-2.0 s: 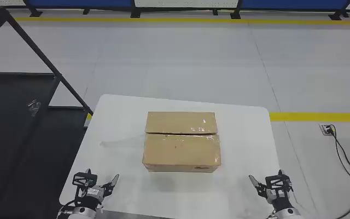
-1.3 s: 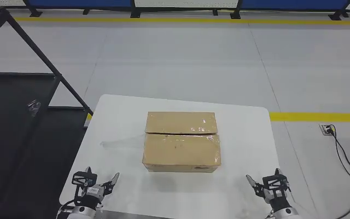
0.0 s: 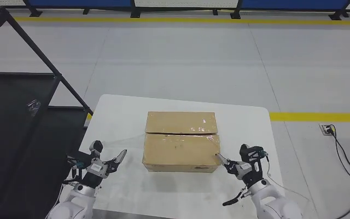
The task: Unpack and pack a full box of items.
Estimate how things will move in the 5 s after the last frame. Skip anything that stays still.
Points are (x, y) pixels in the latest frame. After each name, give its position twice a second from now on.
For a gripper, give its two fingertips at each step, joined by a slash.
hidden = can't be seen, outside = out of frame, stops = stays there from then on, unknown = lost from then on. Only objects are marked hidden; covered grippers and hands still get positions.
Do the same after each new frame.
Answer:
robot's left gripper: (95, 141)/(127, 151) (92, 141)/(122, 149) (98, 139)/(125, 147) (106, 136)/(129, 145) (107, 135)/(128, 142) (106, 132)/(128, 138) (118, 141)/(137, 158) (130, 156)/(146, 178) (131, 156)/(147, 177) (131, 156)/(148, 177) (132, 157)/(149, 179)
robot's right gripper: (215, 156)/(244, 146) (213, 143)/(230, 138) (221, 136)/(224, 137) (224, 133)/(220, 137) (223, 134)/(219, 138) (239, 146)/(220, 144) (224, 184)/(214, 170) (213, 176)/(209, 171) (226, 128)/(215, 145) (223, 128)/(212, 146) (214, 121)/(206, 140)

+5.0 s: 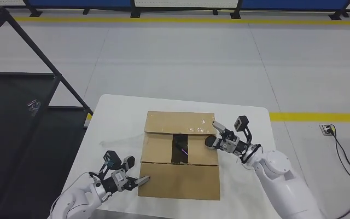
robot's left gripper: (132, 157)/(149, 179) (132, 157)/(149, 179) (131, 157)/(149, 179) (133, 157)/(151, 179) (134, 157)/(151, 178) (130, 154)/(148, 175) (110, 149)/(131, 166) (113, 152)/(133, 171) (112, 153)/(133, 172) (117, 152)/(139, 174) (120, 148)/(145, 167)
robot's right gripper: (214, 121)/(206, 140) (211, 103)/(203, 122) (203, 83)/(200, 102) (204, 83)/(205, 100) (203, 87)/(207, 104) (205, 83)/(203, 101) (184, 115)/(185, 130) (172, 123)/(178, 139) (168, 120)/(172, 137) (166, 112)/(164, 130) (157, 116)/(156, 130)

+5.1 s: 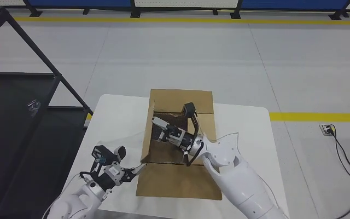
robot's left gripper: (121, 147)/(147, 165) (121, 140)/(148, 152) (106, 141)/(134, 149) (95, 147)/(122, 152) (97, 149)/(123, 154) (88, 138)/(117, 146) (130, 129)/(154, 149) (162, 129)/(183, 146) (174, 142)/(195, 155) (188, 144)/(202, 148) (192, 139)/(203, 144)
robot's right gripper: (155, 118)/(154, 131) (150, 122)/(148, 134) (169, 114)/(162, 125) (204, 101)/(185, 114) (223, 105)/(199, 116) (223, 113)/(200, 122) (250, 138)/(222, 133) (270, 143)/(243, 135) (268, 140)/(242, 133) (282, 144)/(254, 136) (285, 146)/(256, 136)

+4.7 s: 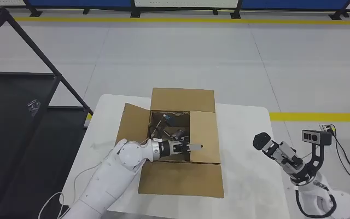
robot's left gripper: (190, 142)/(202, 146) (195, 137)/(207, 143) (202, 131)/(217, 137) (208, 130)/(224, 135) (211, 131)/(227, 137) (218, 138)/(236, 145) (224, 144)/(245, 150) (225, 136)/(245, 143) (186, 118)/(201, 126) (121, 128)/(128, 134) (94, 144)/(94, 151)
robot's right gripper: (284, 145)/(255, 136) (275, 148)/(251, 142) (250, 151)/(238, 153) (233, 150)/(223, 154) (232, 156)/(217, 159) (283, 154)/(259, 149) (298, 162)/(273, 154) (284, 160)/(267, 147) (225, 157)/(234, 131) (171, 157)/(189, 135) (157, 152)/(177, 133)

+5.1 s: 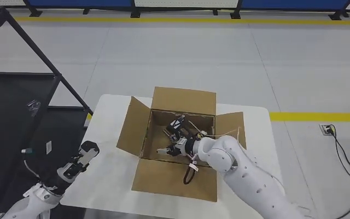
silver cylindrical metal part: (177, 136) (177, 136) hidden (177, 136) (177, 135) (176, 131) (200, 123) (240, 127) (259, 136) (256, 142) (254, 145)
robot's left gripper: (94, 144)/(94, 151) (91, 142)/(86, 148) (91, 145)/(82, 152) (89, 145)/(80, 151) (87, 145)/(78, 151) (92, 143)/(83, 148) (98, 140)/(90, 143) stops
robot's right gripper: (157, 152)/(177, 133) (159, 145)/(181, 128) (164, 142)/(182, 128) (168, 140)/(179, 131) (173, 136)/(176, 133) (169, 132)/(172, 130) (185, 129)/(188, 127) (259, 118)/(262, 119) (258, 140)/(261, 142) (255, 141)/(262, 146) (263, 122)/(281, 133)

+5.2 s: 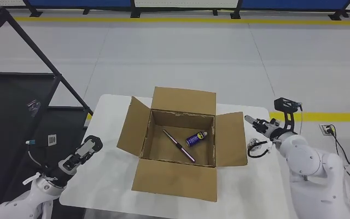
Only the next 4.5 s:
blue WD-40 can: (196, 139) (196, 139) (196, 139) (196, 139) (196, 139) (196, 139) hidden hidden hidden (193, 130)
robot's right gripper: (244, 117)/(271, 124) (181, 125)/(211, 115) (174, 140)/(202, 130) (172, 135)/(200, 133) (175, 130)/(202, 139) (180, 131)/(206, 141) (182, 131)/(209, 142) (185, 133)/(207, 140) (186, 136)/(195, 139) (182, 131)/(192, 133)

